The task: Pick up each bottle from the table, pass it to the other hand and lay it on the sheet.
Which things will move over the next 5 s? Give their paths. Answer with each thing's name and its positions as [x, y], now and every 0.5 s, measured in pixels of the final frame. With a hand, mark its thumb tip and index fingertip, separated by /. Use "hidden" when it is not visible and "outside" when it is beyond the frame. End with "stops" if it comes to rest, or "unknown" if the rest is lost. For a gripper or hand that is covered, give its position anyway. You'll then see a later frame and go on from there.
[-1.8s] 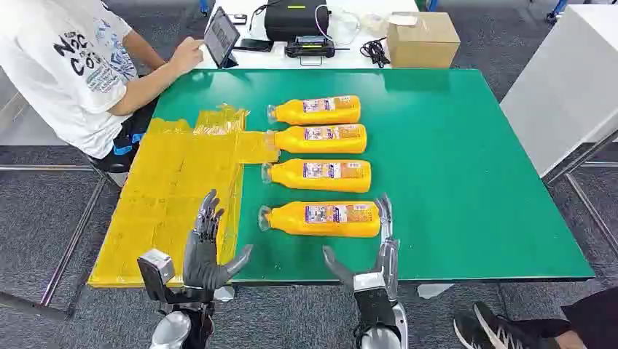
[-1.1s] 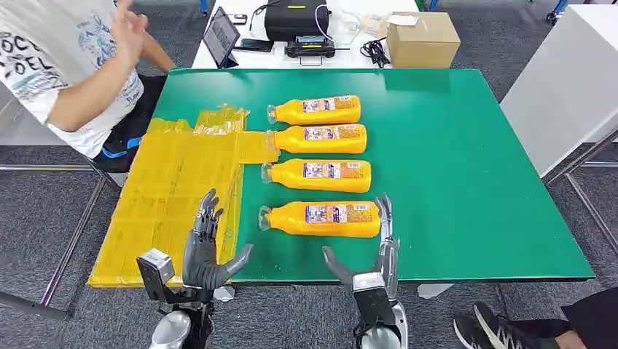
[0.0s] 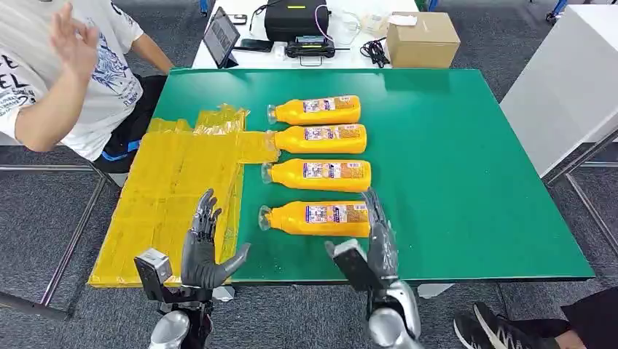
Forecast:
orange detergent bottle: [323, 219] [323, 219] [323, 219] [323, 219] [324, 218] [326, 218] [326, 217] [318, 208] [326, 184] [335, 186] [281, 223]
left robot hand: [248, 244]/[211, 190] [252, 241]/[217, 187] [255, 238]/[223, 183] [257, 236]/[226, 182] [256, 236]/[226, 183] [255, 236]/[226, 184] [255, 236]/[226, 185] [254, 238]/[225, 187] [254, 241]/[224, 191] [260, 243]/[233, 191] [269, 247]/[248, 190]
right robot hand: [327, 243]/[366, 192] [323, 237]/[347, 186] [318, 231]/[329, 179] [319, 229]/[319, 178] [327, 234]/[322, 185] [334, 239]/[325, 192] [339, 242]/[326, 197] [331, 233]/[322, 190] [330, 212]/[341, 168] [330, 216]/[358, 169] [289, 255]/[304, 208]
person's right hand: [58, 17]/[70, 4] [91, 47]/[100, 42] [123, 77]/[131, 79] [144, 96]/[151, 103] [147, 100]/[153, 104] [149, 104]/[156, 105] [151, 106]/[157, 106] stops

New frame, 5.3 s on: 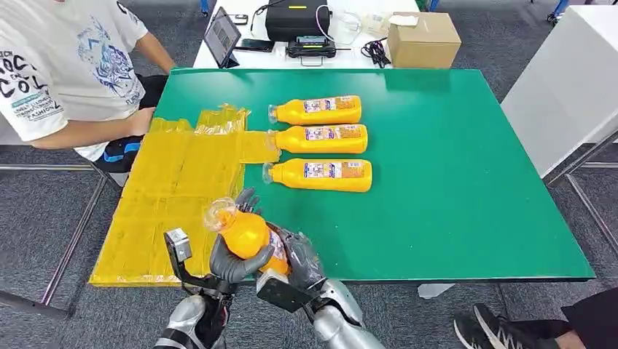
orange detergent bottle: [251, 240] [250, 241] [247, 240] [239, 231] [215, 212] [196, 196] [193, 198] [191, 209] [197, 210] stops
orange detergent bottle: [320, 174] [320, 174] [320, 174] [320, 174] [320, 174] [320, 174] [322, 176] [334, 188] [344, 225] [346, 232] [346, 232]
left robot hand: [271, 248]/[251, 190] [271, 248]/[249, 193] [267, 249]/[250, 205] [259, 239]/[241, 196] [242, 216]/[210, 180] [227, 200]/[190, 167] [221, 211]/[214, 170] [231, 224]/[228, 191] [234, 224]/[229, 189] [231, 223]/[227, 178] [200, 195]/[187, 161]
right robot hand: [266, 273]/[269, 225] [262, 272]/[268, 225] [261, 272]/[268, 223] [269, 269]/[275, 208] [309, 253]/[312, 178] [344, 240]/[345, 153] [350, 237]/[355, 149] [341, 236]/[338, 148] [335, 235]/[328, 152] [324, 232]/[321, 155] [301, 232]/[312, 165]
person's right hand: [149, 110]/[155, 109] [149, 110]/[155, 109] [149, 110]/[155, 109] [149, 110]/[155, 109] [149, 110]/[155, 109] [146, 100]/[153, 102] [166, 82]/[177, 93] [297, 169]/[315, 181] [309, 205]/[324, 219] [259, 136]/[272, 148] [143, 77]/[150, 85]

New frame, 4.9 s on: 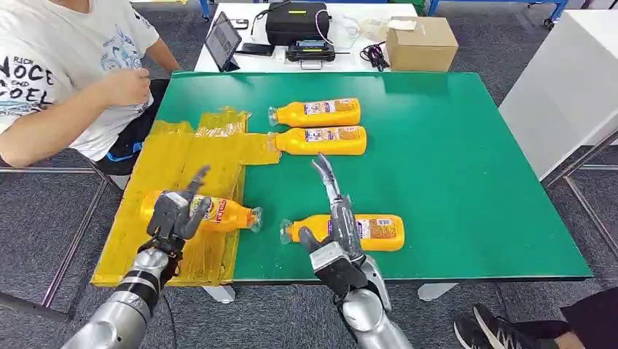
orange detergent bottle: [198, 210] [198, 210] [195, 168] [192, 125] [191, 117] stops
orange detergent bottle: [346, 232] [346, 232] [347, 235] [347, 237] [349, 236] [338, 230] [352, 214] [372, 196] [370, 189] [289, 223] [250, 230]
left robot hand: [207, 200]/[208, 167] [174, 178]/[106, 138] [179, 182]/[108, 140] [183, 186]/[109, 142] [208, 189]/[139, 141] [219, 192]/[158, 143] [224, 203]/[174, 157] [228, 216]/[189, 174] [237, 229]/[209, 189] [262, 240]/[242, 193] [269, 244]/[257, 194]
right robot hand: [302, 229]/[314, 160] [294, 241]/[307, 183] [336, 251]/[341, 197] [378, 260]/[376, 211] [388, 263]/[382, 214] [377, 257]/[374, 216] [378, 250]/[389, 211] [382, 243]/[409, 205] [373, 244]/[408, 204] [315, 271]/[332, 223] [285, 277]/[294, 226]
person's right hand: [145, 70]/[150, 79] [138, 102]/[152, 111] [147, 102]/[158, 112] [156, 101]/[165, 113] [127, 46]/[139, 52] [79, 9]/[96, 9] [91, 38]/[104, 39] [117, 83]/[126, 87] [138, 119]/[144, 125] [135, 104]/[142, 111] [165, 64]/[177, 72]

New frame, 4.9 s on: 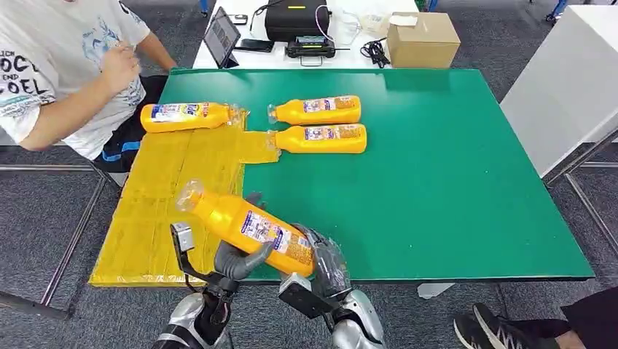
orange detergent bottle: [252, 230] [243, 231] [227, 231] [205, 213] [183, 196] [182, 195] [196, 205] [210, 215] [201, 211] [191, 205] [193, 206]
orange detergent bottle: [319, 139] [326, 157] [343, 227] [342, 224] stops
left robot hand: [270, 245]/[257, 194] [260, 242]/[252, 196] [241, 236]/[234, 201] [227, 215]/[210, 182] [213, 194]/[186, 164] [213, 196]/[187, 165] [221, 214]/[203, 180] [230, 231]/[220, 195] [222, 229]/[214, 192] [214, 223]/[207, 186] [224, 220]/[215, 178]
right robot hand: [287, 278]/[295, 226] [279, 276]/[289, 225] [276, 274]/[280, 221] [297, 267]/[287, 214] [318, 261]/[294, 207] [322, 257]/[305, 199] [314, 254]/[319, 189] [306, 251]/[333, 180] [301, 252]/[332, 179] [298, 253]/[328, 180] [297, 250]/[326, 178]
person's right hand: [124, 43]/[134, 52] [293, 142]/[310, 150] [288, 189]/[304, 201] [215, 114]/[228, 119] [142, 40]/[152, 36] [109, 16]/[118, 12] [102, 28]/[111, 27] [95, 39]/[105, 41] [93, 42]/[102, 45] [93, 44]/[103, 47] [101, 47]/[110, 50]

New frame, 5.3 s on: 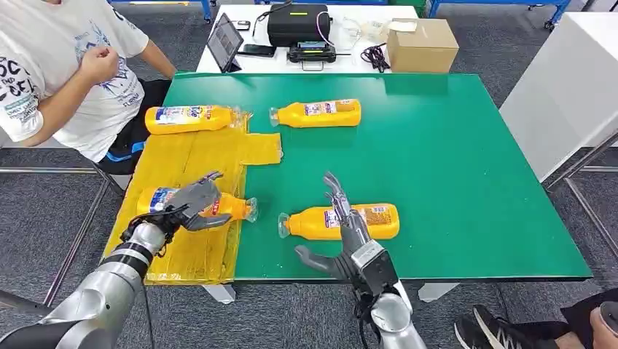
orange detergent bottle: [194, 206] [194, 206] [194, 206] [194, 206] [194, 206] [190, 174] [185, 133] stops
orange detergent bottle: [341, 221] [341, 221] [341, 221] [343, 222] [343, 222] [341, 218] [339, 213] [340, 217] [335, 219] [331, 213] [329, 211]
left robot hand: [230, 218]/[219, 174] [204, 196]/[215, 171] [176, 180]/[135, 147] [187, 185]/[123, 138] [197, 187]/[135, 136] [214, 192]/[159, 139] [234, 198]/[184, 144] [238, 199]/[189, 146] [250, 200]/[206, 145] [254, 201]/[210, 146] [254, 203]/[211, 149]
right robot hand: [296, 249]/[325, 177] [293, 249]/[322, 180] [297, 255]/[316, 192] [355, 243]/[367, 199] [367, 244]/[376, 203] [365, 237]/[373, 193] [362, 228]/[370, 178] [362, 229]/[365, 183] [367, 237]/[360, 190] [369, 234]/[358, 196] [364, 235]/[359, 197]
person's right hand: [106, 48]/[115, 52] [110, 53]/[120, 56] [111, 69]/[120, 76] [138, 139]/[148, 144] [159, 177]/[154, 189] [152, 145]/[154, 158] [140, 97]/[154, 112] [157, 46]/[172, 56] [154, 61]/[163, 68] [153, 54]/[161, 63] [150, 50]/[159, 58]

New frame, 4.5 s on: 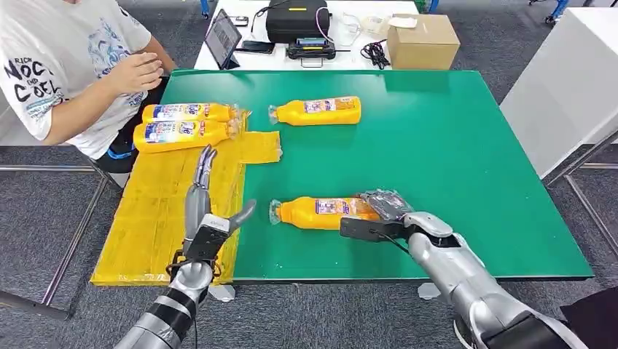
orange detergent bottle: [331, 213] [329, 211] [337, 206] [383, 184] [368, 186] [289, 216] [259, 229] [247, 234] [227, 219] [198, 192] [185, 184]
orange detergent bottle: [317, 111] [317, 111] [317, 111] [317, 111] [323, 128] [333, 166] [332, 208] [324, 205] [325, 198] [333, 215] [333, 219]
left robot hand: [254, 201]/[210, 146] [254, 203]/[211, 149] [255, 206]/[214, 155] [254, 215]/[224, 171] [262, 229]/[241, 183] [278, 244]/[260, 191] [279, 246]/[263, 192] [271, 245]/[260, 198] [255, 228]/[232, 191] [234, 200]/[188, 168] [204, 202]/[193, 160]
right robot hand: [369, 234]/[358, 196] [364, 235]/[359, 197] [364, 234]/[369, 197] [388, 224]/[418, 190] [368, 233]/[406, 196] [307, 262]/[328, 217] [283, 274]/[297, 226] [272, 277]/[282, 226] [280, 266]/[290, 215] [299, 248]/[309, 198] [348, 213]/[359, 152]
person's right hand: [153, 54]/[161, 63] [150, 50]/[159, 58] [165, 52]/[174, 60] [245, 78]/[257, 86] [298, 113]/[312, 120] [303, 152]/[319, 157] [297, 188]/[314, 196] [288, 187]/[304, 194] [288, 183]/[303, 189] [293, 199]/[307, 208] [266, 132]/[281, 138]

